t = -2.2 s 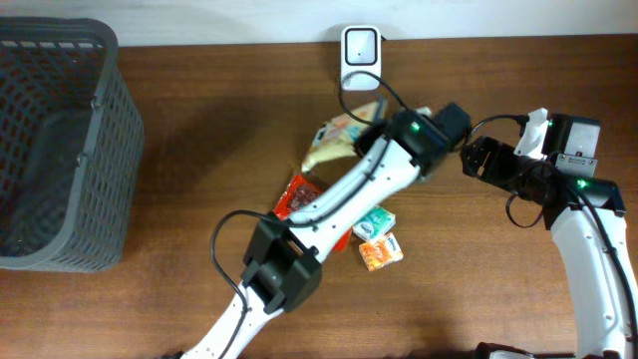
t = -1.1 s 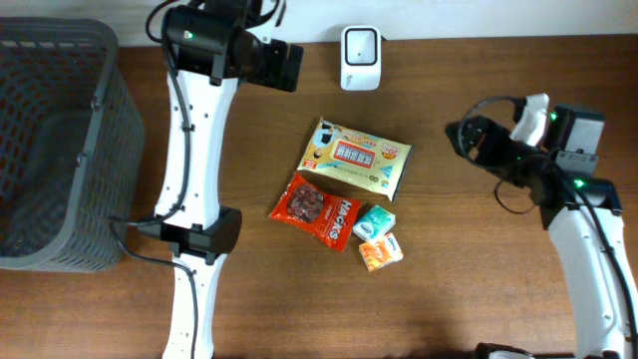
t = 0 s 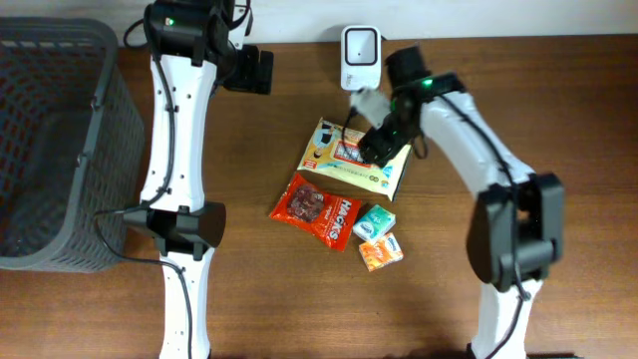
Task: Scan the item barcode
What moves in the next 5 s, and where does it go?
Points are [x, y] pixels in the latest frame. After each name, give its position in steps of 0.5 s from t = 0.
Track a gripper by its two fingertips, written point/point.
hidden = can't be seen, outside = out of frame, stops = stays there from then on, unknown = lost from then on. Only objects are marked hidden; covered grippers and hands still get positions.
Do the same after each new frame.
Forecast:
yellow snack bag: [355, 159] [354, 156] [352, 154] [351, 152] [368, 115] [384, 78] [401, 42] [480, 99] [559, 156] [606, 190] [606, 190]
robot's right gripper: [361, 161]/[382, 135] [347, 174]/[362, 141] [349, 169]/[359, 150] [356, 154]/[356, 154] [367, 67]/[368, 67] [371, 49]/[372, 49] [405, 32]/[405, 32] [615, 91]/[615, 91] [633, 164]/outside outside outside

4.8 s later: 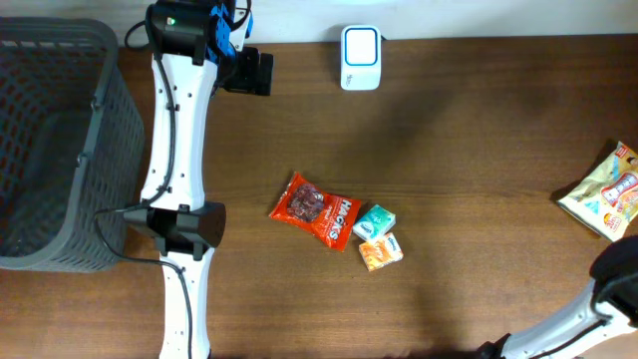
robot's left gripper: [213, 81]/[264, 85] [213, 81]/[264, 85] [213, 81]/[264, 85] [213, 81]/[264, 85] [213, 81]/[264, 85] [213, 81]/[264, 85] [238, 85]/[286, 85] [284, 137]/[329, 139] [254, 158]/[308, 156] [291, 188]/[326, 173] [276, 234]/[312, 205]
robot's right gripper: outside [626, 188]/[626, 188] outside [622, 186]/[622, 186] outside [592, 55]/[612, 96] [577, 52]/[598, 92] stops

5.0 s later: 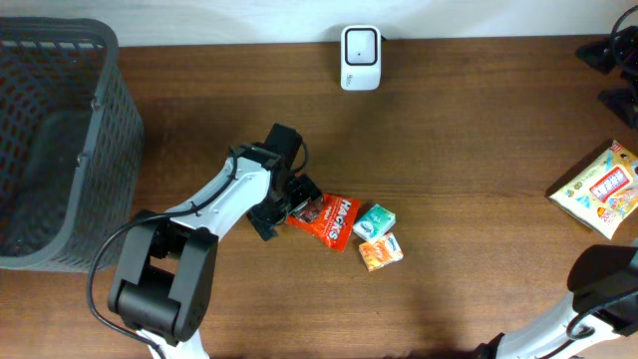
red Hacks candy bag: [318, 212] [323, 209] [328, 201] [329, 196] [332, 196] hidden [243, 134] [244, 134] [235, 130] [226, 125] [223, 124]
robot's left gripper: [276, 234]/[312, 205] [295, 213]/[317, 198] [311, 188]/[314, 187] [273, 160]/[309, 154] [317, 204]/[327, 202] [289, 149]/[291, 149] [255, 141]/[257, 141] [260, 132]/[296, 159] [235, 121]/[266, 149] [249, 138]/[256, 143] [231, 122]/[259, 148]

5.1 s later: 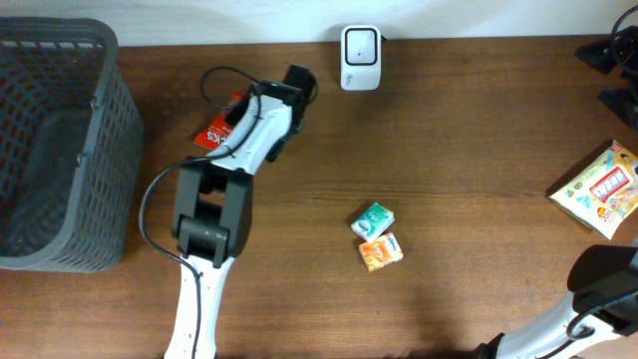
red Hacks candy bag: [222, 124] [242, 126] [261, 128] [279, 152] [296, 175] [310, 194] [310, 194] [310, 194] [310, 194] [313, 192] [320, 185]
robot's left gripper: [226, 124]/[254, 148] [212, 132]/[237, 145] [244, 144]/[247, 145] [317, 120]/[319, 120] [321, 144]/[321, 144] [219, 115]/[266, 112] [207, 100]/[257, 96] [188, 98]/[238, 92] stops
robot's right gripper: [577, 52]/[598, 92] [577, 52]/[598, 92] [577, 52]/[598, 92] [577, 52]/[598, 92] [577, 52]/[598, 92] [577, 52]/[598, 92] [569, 59]/[589, 101] [401, 144]/[401, 144] [312, 183]/[312, 183] [316, 192]/[316, 192] [359, 161]/[360, 161]

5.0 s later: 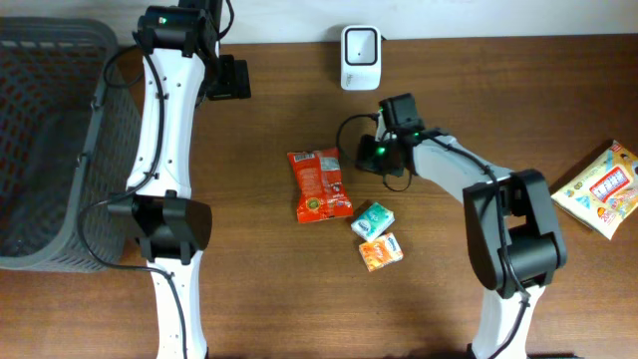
red Hacks candy bag: [320, 185] [331, 171] [342, 156] [352, 143] [352, 143] [352, 143] [352, 143] [352, 143] [358, 141] [365, 138] [373, 136]
robot's left gripper: [187, 100]/[238, 94] [187, 100]/[238, 94] [187, 100]/[238, 94] [187, 100]/[238, 94] [187, 100]/[238, 94] [188, 100]/[238, 94] [252, 139]/[296, 133] [306, 146]/[347, 145] [319, 157]/[345, 152] [334, 150]/[338, 149] [323, 145]/[323, 145]
robot's right gripper: [359, 161]/[360, 161] [308, 181]/[309, 181] [324, 182]/[324, 182] [363, 163]/[368, 164] [390, 133]/[428, 148] [416, 147]/[450, 168] [425, 150]/[459, 172] [439, 138]/[477, 157] stops

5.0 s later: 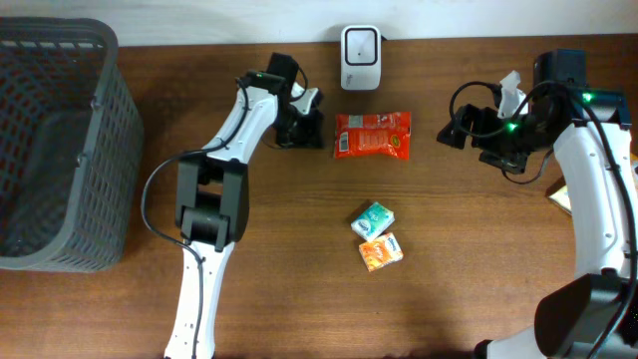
red Hacks candy bag: [373, 136] [373, 136] [376, 137] [383, 141] [383, 141] [380, 141] [374, 141] [353, 147] [237, 80] [267, 135] [288, 148]
robot's left gripper: [323, 145]/[323, 145] [303, 126]/[340, 123] [346, 128]/[377, 125] [346, 128]/[379, 124] [346, 128]/[379, 125] [346, 128]/[379, 125] [346, 129]/[371, 127] [345, 136]/[348, 135] [229, 84]/[233, 85] [262, 123]/[266, 125] [328, 129]/[350, 138]
robot's right gripper: [439, 138]/[478, 156] [439, 138]/[478, 156] [439, 138]/[478, 156] [439, 122]/[474, 144] [435, 119]/[473, 141] [405, 138]/[415, 143] [389, 142]/[389, 142] [424, 147]/[427, 149] [461, 142]/[468, 144] [504, 122]/[522, 125] [499, 108]/[533, 117]

